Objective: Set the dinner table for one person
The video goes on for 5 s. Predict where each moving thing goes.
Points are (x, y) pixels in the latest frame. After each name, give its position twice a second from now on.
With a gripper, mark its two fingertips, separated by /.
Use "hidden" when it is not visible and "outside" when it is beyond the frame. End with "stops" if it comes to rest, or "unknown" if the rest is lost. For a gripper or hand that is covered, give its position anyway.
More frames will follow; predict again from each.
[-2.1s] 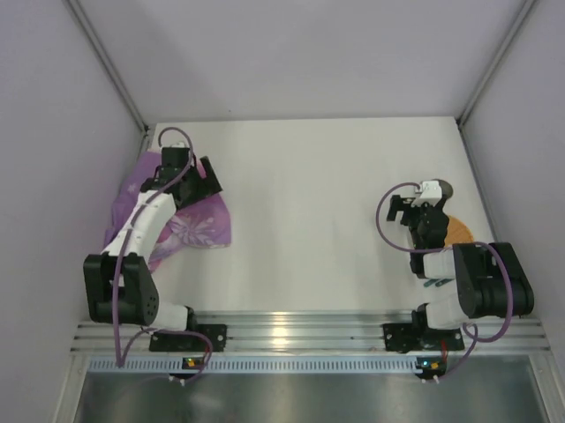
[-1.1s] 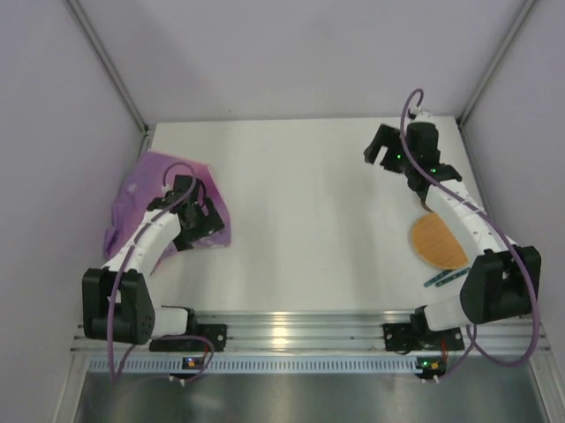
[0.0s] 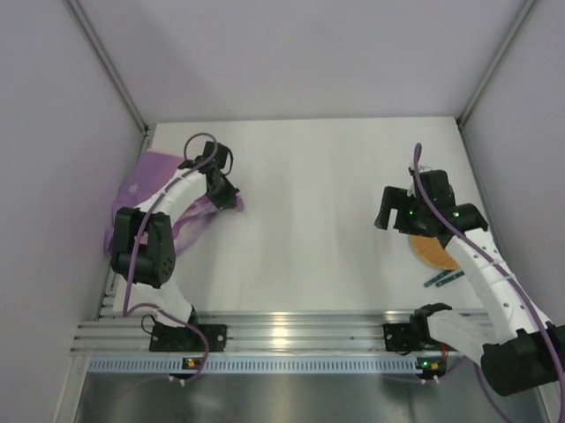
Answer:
purple printed placemat: (163, 208) (192, 205) (210, 207) (210, 207) (210, 207) (226, 209) (270, 214) (264, 208) stops
robot's left gripper: (235, 205)/(235, 205) (330, 189)/(355, 172) (257, 195)/(288, 191) (255, 228)/(284, 235) (275, 218)/(293, 225) (314, 215)/(314, 215) (278, 173)/(280, 172) (254, 212)/(277, 200) (236, 230)/(263, 219) (229, 251)/(256, 240) (227, 257)/(255, 245)
robot's right gripper: (377, 222)/(407, 227) (374, 226)/(404, 231) (360, 222)/(388, 228) (360, 224)/(387, 230) (366, 233)/(394, 240) (370, 245)/(398, 253) (366, 240)/(395, 248) (343, 218)/(367, 228) (302, 172)/(319, 182) (296, 179)/(309, 186) (299, 185)/(300, 186)

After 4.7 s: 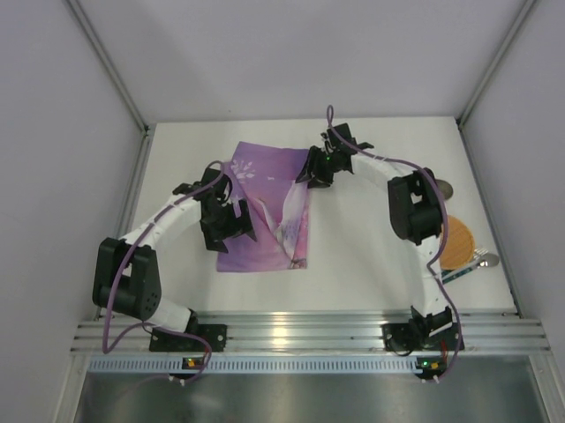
purple printed placemat: (264, 208) (264, 208) (276, 204) (306, 218) (314, 227) (315, 229) (313, 229) (304, 229) (295, 229) (290, 230) (288, 230)
metal cup: (436, 195) (436, 195) (436, 195) (436, 195) (436, 195) (436, 195) (436, 195) (436, 195) (434, 191) (409, 173) (368, 169)
robot's left gripper: (229, 251)/(256, 240) (227, 259)/(254, 248) (225, 266)/(252, 256) (225, 266)/(252, 256) (221, 270)/(248, 258) (217, 240)/(244, 225) (251, 221)/(275, 208) (255, 210)/(276, 195) (232, 218)/(252, 201) (219, 223)/(241, 205) (212, 201)/(235, 182)
robot's right gripper: (296, 182)/(305, 187) (300, 186)/(301, 187) (348, 176)/(348, 177) (392, 251)/(393, 251) (390, 232)/(408, 247) (418, 170)/(445, 188) (445, 182)/(468, 199) (441, 190)/(458, 201) (443, 197)/(446, 199) (431, 185)/(432, 185) (371, 168)/(372, 169)

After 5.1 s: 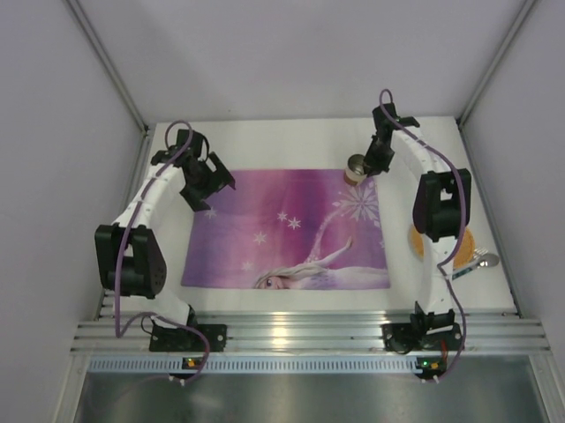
round wicker plate: (442, 241) (442, 241) (442, 241) (443, 241) (453, 246) (422, 222) (386, 222) (346, 195) (313, 213) (291, 227) (281, 232)
robot's left gripper: (210, 207)/(233, 188) (203, 218)/(228, 200) (206, 229)/(231, 210) (205, 229)/(230, 211) (201, 237)/(227, 220) (201, 238)/(227, 221) (202, 231)/(228, 214) (202, 225)/(228, 209) (185, 216)/(213, 199) (179, 225)/(207, 208) (180, 225)/(209, 208)
robot's right gripper: (366, 175)/(367, 176) (350, 174)/(370, 180) (402, 182)/(429, 192) (409, 216)/(436, 221) (427, 234)/(428, 234) (422, 217)/(423, 217) (379, 211)/(380, 211) (342, 183)/(343, 183) (289, 207)/(290, 206) (268, 229)/(269, 228) (249, 235)/(265, 228)

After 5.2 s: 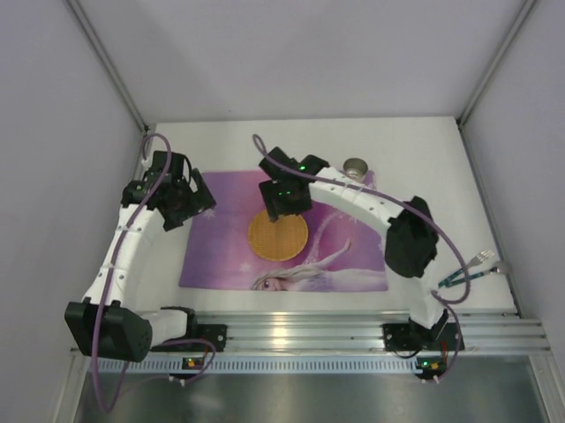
teal-handled fork: (464, 269) (464, 269) (464, 269) (464, 268) (456, 263) (422, 239) (374, 204) hidden hidden hidden (222, 220)
robot's left gripper: (182, 222)/(211, 206) (217, 224)/(243, 212) (227, 224)/(253, 213) (225, 227)/(251, 215) (220, 228)/(247, 216) (243, 210)/(271, 201) (336, 221)/(363, 231) (341, 223)/(362, 233) (344, 229)/(347, 231) (276, 242)/(280, 244) (224, 245)/(227, 245)
robot's right gripper: (274, 219)/(295, 213) (423, 239)/(451, 259) (457, 260)/(479, 284) (457, 260)/(471, 275) (461, 266)/(462, 266) (418, 234)/(419, 234) (362, 199)/(363, 199) (361, 205)/(362, 205) (349, 205)/(364, 213) (399, 188)/(417, 204) (397, 244)/(416, 259)

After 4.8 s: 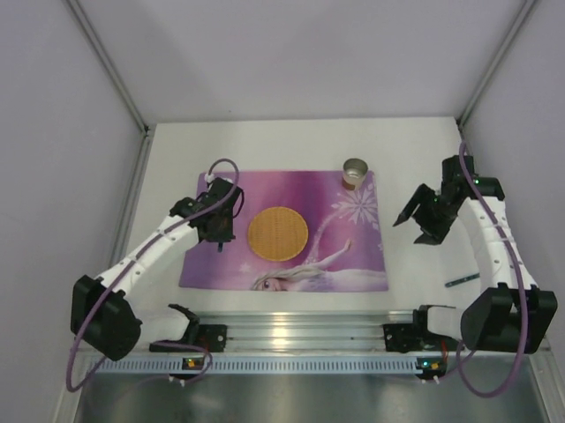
teal-handled fork: (222, 219) (223, 221) (229, 230) stops
teal-handled spoon: (479, 274) (479, 274) (479, 274) (479, 274) (478, 271) (478, 269) (458, 200) (358, 191) (324, 229) (322, 235) (322, 236)
robot's left gripper: (222, 237)/(226, 238) (224, 244)/(228, 244) (214, 245)/(242, 243) (217, 232)/(244, 229) (215, 233)/(242, 231) (211, 236)/(238, 234) (211, 235)/(239, 232) (211, 236)/(239, 231) (207, 237)/(236, 233) (205, 241)/(233, 237) (200, 239)/(229, 235)
robot's right gripper: (396, 225)/(415, 240) (404, 242)/(423, 257) (442, 246)/(462, 264) (455, 270)/(468, 290) (459, 274)/(462, 280) (461, 272)/(462, 274) (446, 206)/(447, 207) (354, 214)/(356, 214) (324, 247)/(326, 247) (320, 251)/(327, 251) (324, 232)/(337, 231)

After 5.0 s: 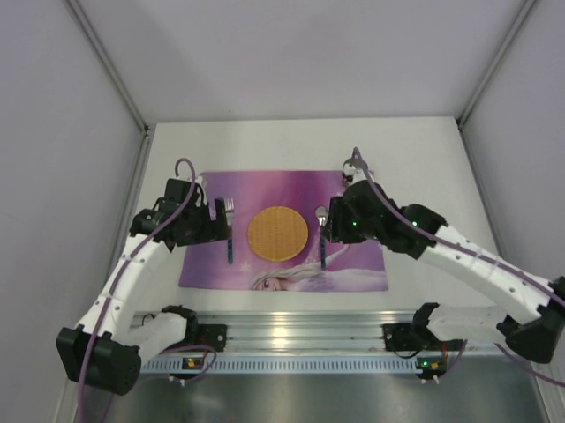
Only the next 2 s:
robot's left gripper: (200, 239)/(229, 234) (175, 215)/(206, 213) (192, 218)/(219, 218) (187, 210)/(214, 208) (186, 208)/(214, 206)
robot's right gripper: (324, 232)/(337, 231) (338, 249)/(358, 243) (343, 248)/(370, 238) (341, 249)/(369, 238) (342, 229)/(373, 221)

